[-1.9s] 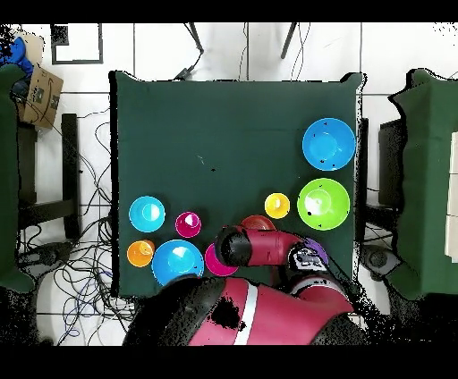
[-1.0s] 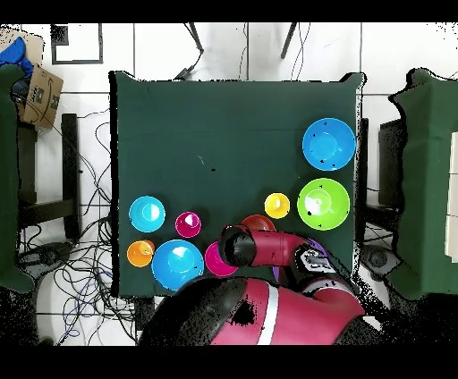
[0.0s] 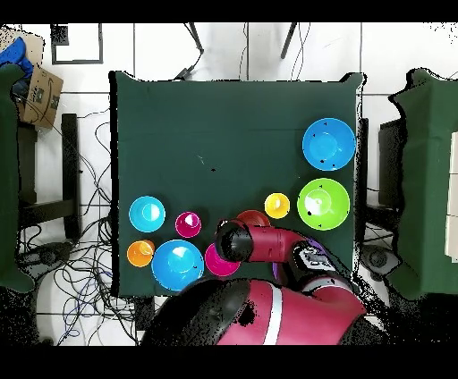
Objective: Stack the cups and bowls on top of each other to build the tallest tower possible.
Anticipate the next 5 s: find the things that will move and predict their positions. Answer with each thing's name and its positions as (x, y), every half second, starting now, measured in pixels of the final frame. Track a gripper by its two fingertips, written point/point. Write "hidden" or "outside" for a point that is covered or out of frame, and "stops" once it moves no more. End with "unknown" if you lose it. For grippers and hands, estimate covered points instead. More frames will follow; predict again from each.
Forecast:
red bowl: (253, 228) (245, 221) (243, 217) (240, 211) (239, 205) (236, 195) (233, 185) (226, 180) (222, 177) (230, 180) (238, 183)
gripper: (227, 224)/(239, 227) (220, 216)/(232, 219) (219, 212)/(231, 215) (216, 203)/(228, 207) (215, 197)/(227, 201) (213, 190)/(226, 193) (207, 172)/(219, 175) (193, 169)/(205, 171) (197, 171)/(209, 173) (214, 170)/(226, 173) (223, 171)/(235, 174)

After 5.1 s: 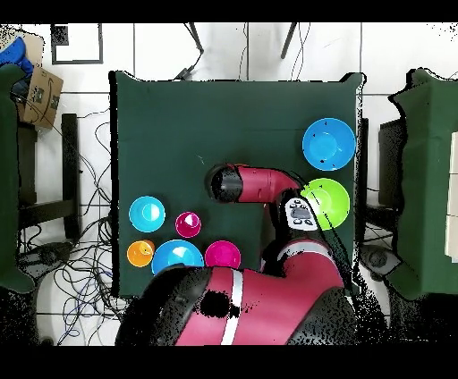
gripper: (223, 171)/(235, 174) (219, 171)/(231, 174) (215, 171)/(227, 174) (214, 171)/(227, 174) (213, 174)/(225, 176) (214, 169)/(227, 172) (215, 170)/(229, 173) (217, 181)/(231, 184) (221, 207)/(235, 211) (218, 220)/(232, 224) (221, 221)/(235, 226)

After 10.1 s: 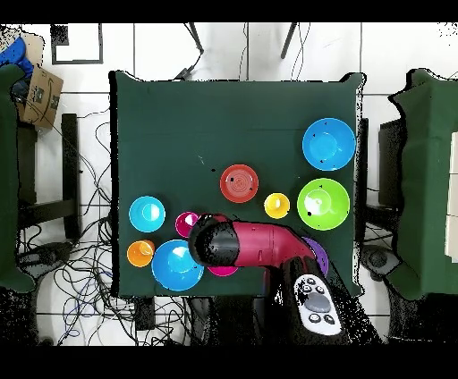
gripper: (213, 220)/(228, 224) (195, 221)/(210, 224) (180, 221)/(194, 224) (183, 218)/(196, 222) (185, 224)/(198, 227) (182, 228)/(195, 232) (185, 230)/(198, 234) (186, 230)/(199, 234) (185, 229)/(198, 233) (184, 226)/(197, 231) (181, 220)/(194, 225)

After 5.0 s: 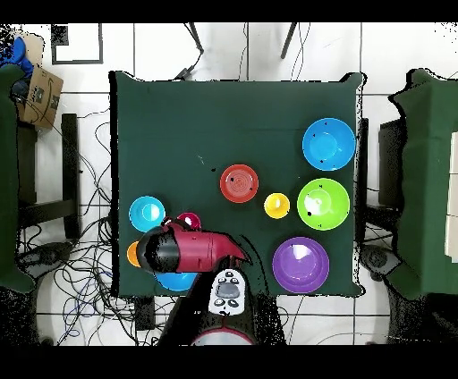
gripper: (182, 222)/(195, 227) (180, 214)/(193, 219) (175, 206)/(188, 211) (172, 209)/(185, 214) (174, 215)/(187, 220) (175, 219)/(188, 224) (174, 222)/(187, 226) (175, 224)/(187, 228) (175, 222)/(187, 226) stops

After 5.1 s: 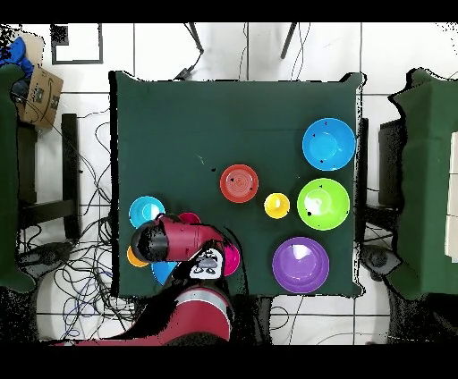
gripper: (175, 218)/(187, 222) (177, 217)/(184, 219) (182, 217)/(182, 217) (183, 216)/(183, 216) (184, 211)/(184, 211) (188, 198)/(188, 198) (197, 177)/(197, 177) (201, 168)/(201, 168) (205, 168)/(205, 168) (215, 166)/(215, 166) (224, 167)/(224, 167)

